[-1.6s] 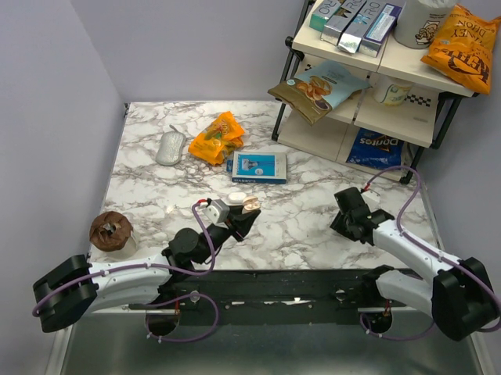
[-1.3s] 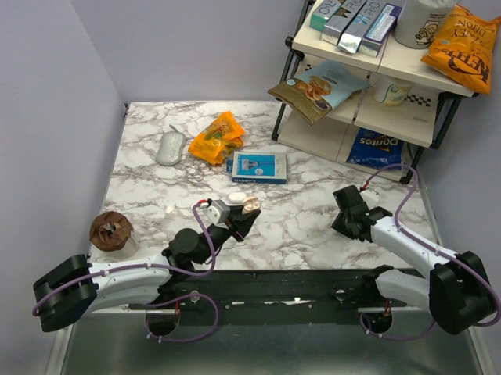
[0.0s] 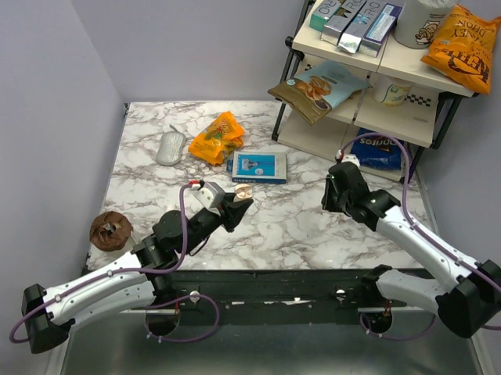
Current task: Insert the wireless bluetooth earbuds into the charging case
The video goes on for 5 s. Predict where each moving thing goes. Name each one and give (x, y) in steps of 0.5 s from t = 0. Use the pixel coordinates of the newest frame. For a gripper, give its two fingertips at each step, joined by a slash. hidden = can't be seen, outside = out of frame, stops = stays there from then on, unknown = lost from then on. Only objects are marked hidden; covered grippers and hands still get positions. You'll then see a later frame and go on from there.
beige earbud charging case: (243, 192) (245, 198) (247, 204) stops
beige wireless earbud: hidden hidden hidden hidden hidden hidden hidden (304, 209) (300, 207) (297, 200) (297, 195)
robot's left gripper: (248, 195)/(253, 199) (248, 206)/(253, 210) stops
robot's right gripper: (324, 200)/(330, 201) (332, 215)/(344, 221) (339, 213)/(347, 217) (335, 214)/(340, 216) (305, 209)/(310, 209) (287, 202)/(299, 199) (312, 207)/(314, 207) (311, 209)/(311, 209) (302, 204)/(302, 204) (300, 187)/(301, 187) (299, 190)/(299, 190)

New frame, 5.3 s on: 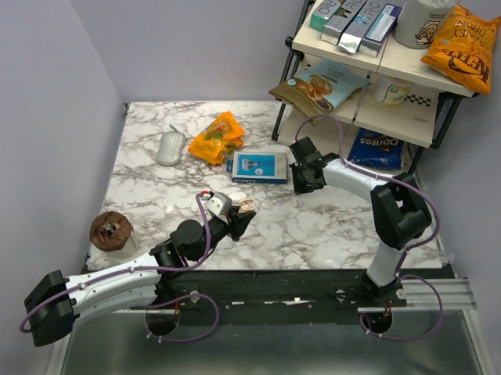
beige wireless earbud: (297, 197) (296, 203) (296, 209) (295, 210) hidden hidden hidden hidden hidden (288, 213) hidden
robot's right gripper: (298, 193)/(298, 193) (301, 203)/(301, 203) (301, 212)/(307, 212) (298, 216)/(299, 216) (288, 205)/(289, 205) (285, 192)/(295, 190) (287, 198)/(296, 196) (289, 203)/(295, 201) (289, 205)/(292, 205) (281, 209)/(290, 212) (286, 205)/(297, 203)

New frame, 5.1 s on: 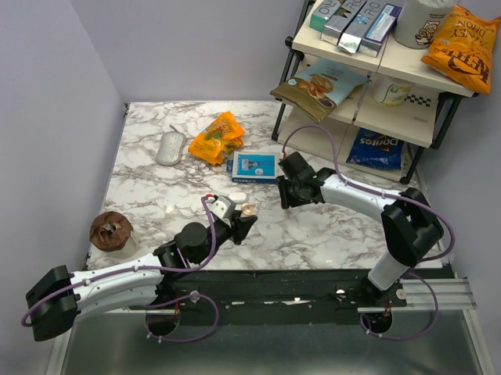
beige earbud charging case: (249, 210) (248, 210) (248, 211) (248, 211) (247, 209) (244, 201) (249, 195) (267, 194) (274, 187) (274, 175) (274, 171)
robot's left gripper: (252, 212)/(257, 216) (252, 212)/(257, 216) (252, 213)/(257, 217) (252, 213)/(257, 217) (252, 213)/(257, 217) (250, 209)/(255, 213) (250, 190)/(255, 193) (278, 195)/(281, 200) (281, 194)/(283, 200) (281, 176)/(283, 183) (282, 173)/(283, 180)
robot's right gripper: (283, 206)/(294, 203) (283, 210)/(293, 206) (283, 211)/(293, 208) (282, 211)/(291, 207) (283, 210)/(287, 209) (284, 192)/(287, 191) (289, 170)/(292, 169) (291, 178)/(294, 175) (289, 180)/(292, 178) (295, 163)/(297, 160) (286, 161)/(288, 158)

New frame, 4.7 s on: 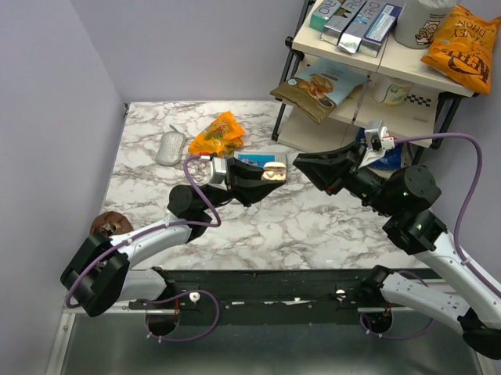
beige earbud charging case: (274, 172) (274, 171) (273, 170) (272, 167) (272, 166) (272, 166) (272, 166) (269, 167) (255, 177) (259, 202) (254, 218)
beige wireless earbud: hidden hidden hidden hidden hidden hidden hidden hidden (258, 180) (263, 207) (258, 223)
robot's left gripper: (281, 173)/(283, 180) (282, 173)/(283, 180) (281, 170)/(282, 177) (280, 168)/(282, 175) (280, 167)/(282, 174) (280, 167)/(282, 173) (280, 167)/(282, 173) (279, 167)/(281, 173) (262, 177)/(265, 183) (267, 205)/(267, 212) (263, 221)/(260, 229)
robot's right gripper: (294, 158)/(297, 155) (284, 162)/(286, 159) (282, 163)/(284, 160) (283, 160)/(285, 158) (279, 158)/(282, 155) (278, 159)/(281, 156) (277, 160)/(282, 155) (279, 158)/(287, 151) (308, 161)/(321, 159) (306, 176)/(318, 174) (308, 183)/(320, 181)

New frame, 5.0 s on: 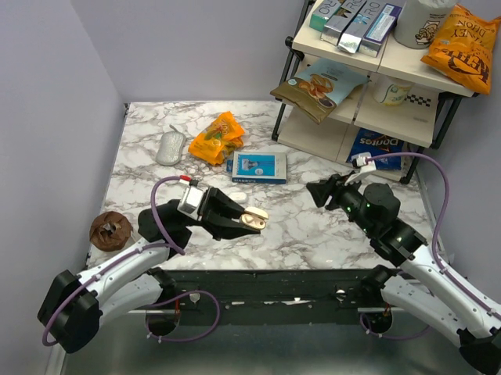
beige earbud charging case: (254, 218) (254, 212) (253, 209) (252, 207) (253, 206) (254, 207) (257, 211) (256, 217) (249, 220) stops
beige wireless earbud: (258, 223) (258, 216) (257, 212) (256, 210) (257, 209) (258, 211) (261, 215) (260, 221) (253, 224) stops
robot's left gripper: (263, 221)/(260, 229) (265, 215)/(265, 222) (261, 210)/(261, 217) (261, 208)/(262, 215) (261, 207)/(262, 214) (262, 208)/(263, 215) (264, 212)/(265, 219) (267, 220)/(268, 227) (255, 221)/(256, 229) stops
robot's right gripper: (308, 183)/(320, 181) (331, 171)/(343, 175) (342, 177)/(349, 183) (342, 175)/(349, 180) (342, 171)/(348, 177) (344, 174)/(351, 180) (349, 169)/(352, 171) (341, 174)/(346, 179) (340, 180)/(344, 186) (343, 177)/(347, 182) (345, 174)/(350, 180)

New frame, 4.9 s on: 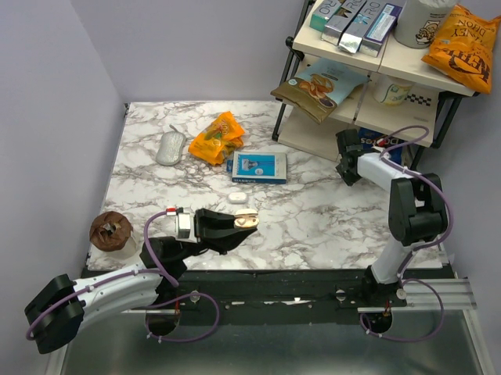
beige earbud charging case: (247, 219) (247, 219) (246, 220) (245, 222) (242, 225) (235, 227) (231, 228) (236, 228) stops
beige wireless earbud: (250, 222) (250, 222) (250, 223) (248, 225) (246, 228) (239, 230) (235, 231) (240, 231) stops
robot's left gripper: (255, 219)/(256, 227) (254, 219)/(256, 227) (255, 220)/(256, 228) (255, 221)/(256, 229) (251, 225)/(252, 233) (241, 228)/(242, 237) (242, 227)/(243, 236) (249, 227)/(250, 235) stops
robot's right gripper: (345, 174)/(350, 180) (346, 173)/(349, 178) (345, 174)/(350, 180) (341, 181)/(350, 191) (337, 171)/(353, 190) (335, 180)/(341, 190) (346, 175)/(351, 184) (348, 178)/(352, 184) (346, 172)/(351, 181) (346, 173)/(351, 181) (346, 178)/(349, 184)

